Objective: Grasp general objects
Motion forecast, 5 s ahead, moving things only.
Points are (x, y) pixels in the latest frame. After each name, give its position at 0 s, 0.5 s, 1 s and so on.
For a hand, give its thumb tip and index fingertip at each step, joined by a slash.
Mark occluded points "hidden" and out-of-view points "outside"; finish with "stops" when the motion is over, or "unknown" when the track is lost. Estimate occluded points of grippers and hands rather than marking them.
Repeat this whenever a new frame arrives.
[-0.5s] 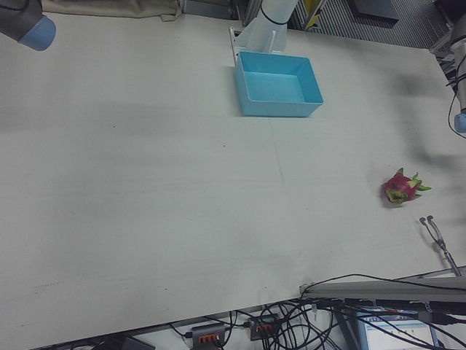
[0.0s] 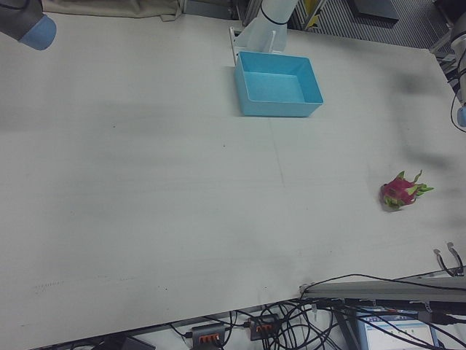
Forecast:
pink dragon fruit: (401, 192) (402, 192) (402, 193) (402, 193) (402, 193) (402, 193) (402, 193) (401, 193) (400, 192) (396, 182) (393, 172)
metal reacher tool: (451, 263) (450, 267) (449, 272) stops
white robot hand: outside outside (440, 157)/(465, 194) (416, 164)/(439, 201) (394, 167)/(412, 207) (388, 168)/(405, 209) (389, 172)/(408, 212) (389, 175)/(407, 210) (387, 176)/(404, 206) (385, 166)/(401, 197) (383, 155)/(399, 188)

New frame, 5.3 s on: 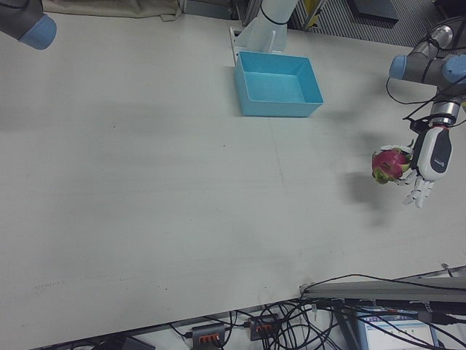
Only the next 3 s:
pink dragon fruit: (390, 165) (374, 131) (358, 97) (341, 68) (317, 72) (293, 75) (275, 78)
white robot hand: (382, 148)/(397, 182) (370, 114)/(376, 150) (359, 80)/(356, 117) (348, 50)/(335, 89) (334, 48)/(312, 87) (321, 45)/(290, 85) (311, 44)/(273, 83)

